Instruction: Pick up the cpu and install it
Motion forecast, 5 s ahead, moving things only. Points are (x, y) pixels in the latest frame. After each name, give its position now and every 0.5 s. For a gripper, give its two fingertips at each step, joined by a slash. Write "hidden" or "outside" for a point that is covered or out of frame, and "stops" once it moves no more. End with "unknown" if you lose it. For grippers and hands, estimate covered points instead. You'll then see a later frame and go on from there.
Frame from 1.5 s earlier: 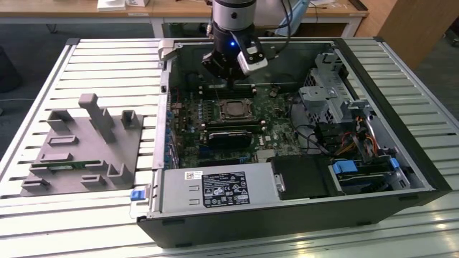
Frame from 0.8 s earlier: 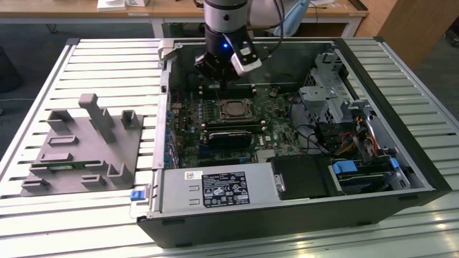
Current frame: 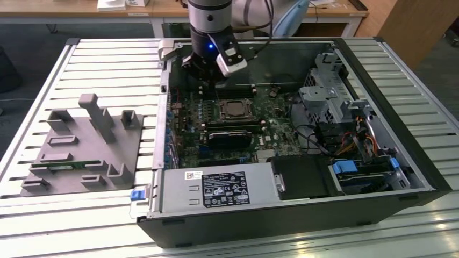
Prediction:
metal CPU socket lever: (217, 94) (217, 94) (217, 94) (217, 94) (218, 93) (224, 94) (231, 95) stops
gripper: (214, 104)/(214, 104) (212, 104)/(211, 104) (210, 102)/(210, 102) (210, 100)/(209, 100) (211, 98)/(211, 98) (219, 97)/(219, 97) (227, 97)/(227, 97) (227, 95)/(227, 95) (227, 95)/(227, 95) (229, 97)/(229, 97) (230, 99)/(230, 99)

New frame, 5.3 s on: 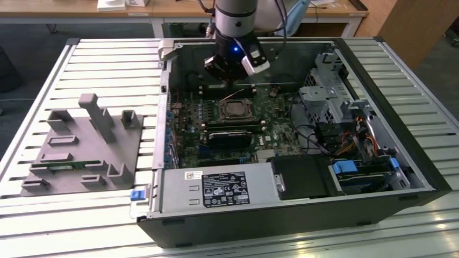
gripper: (230, 100)/(230, 100) (231, 101)/(231, 101) (232, 102)/(232, 102) (233, 102)/(233, 102) (234, 102)/(234, 102) (237, 103)/(236, 103) (239, 103)/(238, 103) stops

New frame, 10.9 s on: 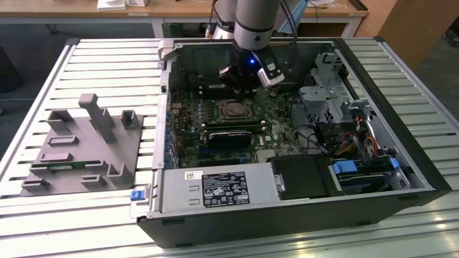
gripper: (242, 108)/(242, 108) (242, 108)/(242, 108) (242, 106)/(242, 106) (243, 101)/(242, 101) (243, 103)/(243, 103) (244, 109)/(244, 109) (245, 112)/(245, 112) (246, 115)/(246, 115) (247, 117)/(246, 117) (247, 119)/(247, 119) (247, 121)/(247, 121)

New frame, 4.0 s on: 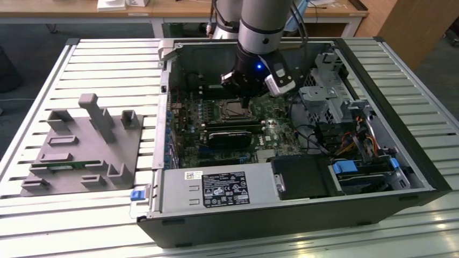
gripper: (247, 117)/(246, 117) (247, 119)/(247, 119) (247, 121)/(247, 121) (242, 123)/(242, 123) (238, 124)/(237, 124) (234, 125)/(234, 125) (233, 127)/(233, 127) (233, 128)/(233, 128) (233, 129)/(233, 129) (231, 129)/(230, 129) (227, 130)/(227, 130)

